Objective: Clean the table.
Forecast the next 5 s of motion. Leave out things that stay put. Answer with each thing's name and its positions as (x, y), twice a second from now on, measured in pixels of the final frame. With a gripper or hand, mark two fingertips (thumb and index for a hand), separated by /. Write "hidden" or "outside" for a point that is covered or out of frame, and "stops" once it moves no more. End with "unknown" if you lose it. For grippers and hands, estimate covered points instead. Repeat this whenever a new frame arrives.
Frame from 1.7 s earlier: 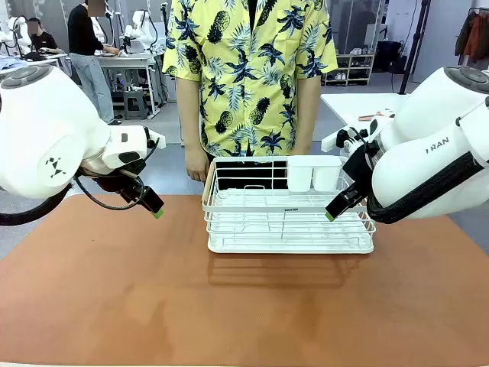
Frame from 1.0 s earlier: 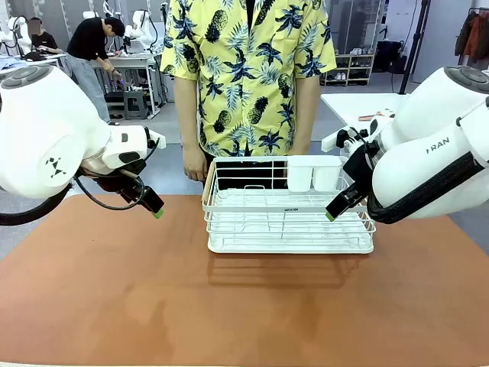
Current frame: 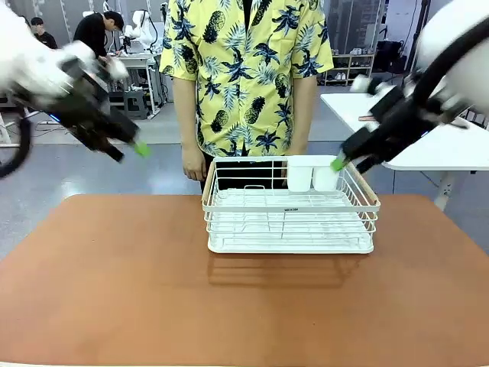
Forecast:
pink-handled lint roller: (380, 116) (380, 116) (380, 116) (380, 116) (380, 116) (380, 116) (380, 116) (381, 113) (394, 98) (286, 108) (220, 106)
hand on the left: (205, 174)/(200, 180) (205, 175)/(201, 181) (205, 176)/(200, 182) (204, 182)/(199, 188) (219, 184)/(213, 190) (257, 171)/(251, 178) (288, 159)/(281, 166) (277, 160)/(270, 167) (245, 165)/(238, 171) (212, 127)/(208, 135) (210, 107)/(207, 117)
hand on the right: (283, 170)/(285, 183) (282, 170)/(285, 183) (281, 169)/(283, 181) (282, 160)/(285, 169) (301, 139)/(306, 145) (337, 115)/(346, 116) (363, 111)/(373, 111) (373, 111)/(379, 113) (388, 96)/(387, 102) (292, 102)/(293, 109) (225, 100)/(228, 108)
robot's left gripper: (146, 157)/(124, 161) (21, 104)/(23, 140) outside outside outside stops
robot's right gripper: (358, 171)/(334, 168) (438, 151)/(428, 121) outside outside stops

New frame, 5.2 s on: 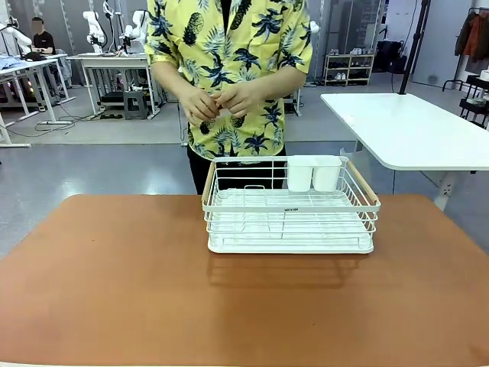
pink-handled lint roller: (214, 100) (181, 108) (161, 130) (155, 135) (148, 134) (138, 135) (131, 136) (126, 139) stops
hand on the left: (216, 106)/(214, 117) (182, 109)/(171, 127) (163, 127)/(151, 146) (159, 131)/(146, 152) (151, 131)/(140, 151) (142, 131)/(132, 151) (134, 133)/(125, 152) (129, 136)/(120, 155) (128, 137)/(120, 156) (128, 136)/(122, 154) (120, 137)/(111, 158)
hand on the right: (215, 96)/(218, 105) (264, 141)/(267, 149) (330, 163)/(334, 174) (328, 166)/(332, 177) (315, 166)/(319, 177) (300, 166)/(303, 177) (304, 166)/(308, 177) stops
robot's left gripper: outside outside outside outside (5, 95)/outside (69, 96)/(53, 137) (99, 103)/(85, 143) (111, 120)/(99, 152) (111, 124)/(105, 142) (109, 132)/(109, 132) (108, 127)/(106, 136)

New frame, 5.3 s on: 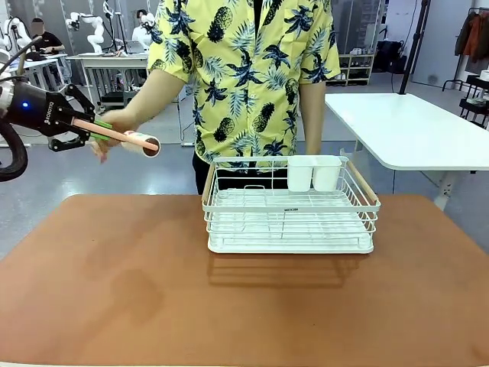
white wire dish rack: (290, 205) (290, 205) (290, 205) (291, 201) (290, 182) (274, 148) (264, 137) (246, 126) (226, 117) (245, 116) (254, 118)
pink-handled lint roller: (124, 138) (124, 138) (124, 138) (124, 138) (121, 135) (95, 128) (110, 151) (117, 163) (122, 167) (147, 185) (164, 190)
hand on the left: (114, 138)/(103, 161) (180, 177)/(184, 184) (207, 182)/(203, 199) (214, 179)/(205, 195) (223, 163)/(207, 174) (209, 141)/(198, 151) (206, 130)/(195, 140) (197, 121)/(185, 131) (186, 113)/(174, 124) (201, 113)/(191, 124) (208, 113)/(198, 125)
hand on the right: (307, 166)/(311, 177) (312, 166)/(316, 177) (357, 176)/(368, 190) (350, 181)/(363, 193) (347, 165)/(361, 174) (333, 141)/(345, 151) (320, 133)/(331, 143) (300, 127)/(309, 137) (279, 121)/(287, 132) (293, 116)/(301, 127) (303, 115)/(311, 126)
robot's left gripper: (109, 128)/(107, 137) (109, 128)/(107, 137) (109, 128)/(107, 137) (109, 128)/(107, 137) (109, 127)/(106, 136) (83, 113)/(76, 120) (98, 138)/(94, 143) (106, 146)/(101, 150) (111, 152)/(106, 157) (138, 171)/(133, 175) (155, 177)/(151, 181)

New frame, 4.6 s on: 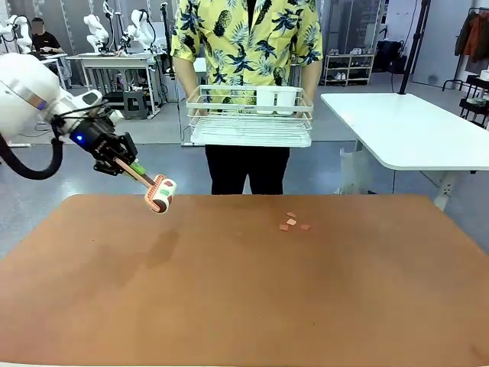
pink-handled lint roller: (152, 188) (167, 190) (198, 187) (216, 206) (223, 213) (224, 213) (281, 216) (360, 221) (345, 212) (299, 164) (258, 173)
red paper scrap: (305, 227) (305, 227) (305, 227) (305, 227) (305, 227) (305, 227) (330, 223) (367, 219) hidden hidden hidden
robot's left gripper: (142, 174)/(138, 178) (159, 177)/(154, 181) (191, 174)/(187, 179) (213, 196)/(208, 200) (214, 200)/(210, 205) (215, 200)/(210, 205) (270, 205)/(265, 209) (349, 209)/(343, 213) (337, 196)/(332, 201) (286, 152)/(280, 157) (188, 166)/(182, 171)

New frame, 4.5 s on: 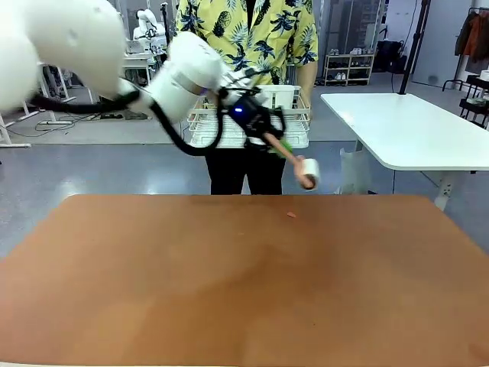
pink-handled lint roller: (299, 164) (258, 173) (217, 181) (176, 189) (186, 185) (198, 188) (203, 200) (233, 206) (281, 209) (329, 212) (325, 207)
orange paper scrap: (291, 215) (291, 215) (291, 215) (291, 215) (291, 215) (291, 215) (291, 215) (300, 212) (315, 208) (329, 204) (327, 199)
robot's left gripper: (286, 152)/(280, 157) (188, 166)/(182, 171) (173, 175)/(167, 179) (169, 174)/(163, 178) (179, 171)/(174, 175) (193, 175)/(187, 178) (197, 181)/(192, 184) (205, 193)/(200, 196) (254, 196)/(249, 200) (318, 200)/(313, 205) (315, 191)/(309, 195)

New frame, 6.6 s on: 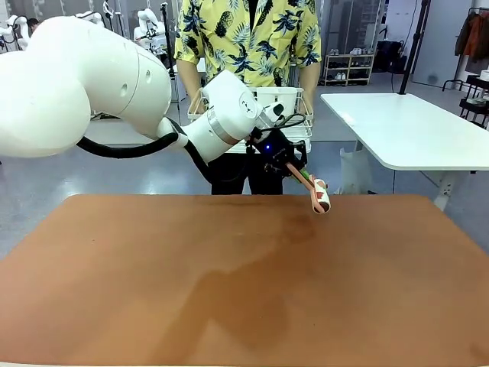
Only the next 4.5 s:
white wire dish rack: (251, 121) (251, 122) (252, 123) (260, 123) (263, 122) (263, 125) (248, 142) (232, 165) (235, 187) (239, 200)
pink-handled lint roller: (314, 190) (228, 167) (43, 155) (52, 158) (47, 154) stops
orange paper scrap: (322, 184) (239, 167) (66, 160) (73, 159) (67, 156) stops
red paper scrap: (319, 195) (231, 176) (50, 170) (59, 171) (53, 169) stops
hand on the left: (204, 117)/(194, 127) (205, 117)/(195, 128) (206, 117)/(196, 128) (213, 115)/(203, 128) (218, 114)/(207, 126) (219, 113)/(208, 125) (198, 132)/(188, 145) (173, 151)/(163, 164) (171, 169)/(160, 182) (173, 180)/(162, 193)
hand on the right: (300, 116)/(308, 127) (300, 116)/(308, 127) (301, 118)/(309, 128) (310, 117)/(318, 128) (313, 116)/(320, 128) (313, 120)/(321, 131) (302, 130)/(312, 140) (292, 146)/(303, 156) (298, 165)/(310, 177) (305, 177)/(316, 190)
robot's left gripper: (307, 178)/(301, 181) (225, 153)/(217, 156) (47, 135)/(35, 135) (52, 137)/(40, 137) (44, 133)/(32, 133) stops

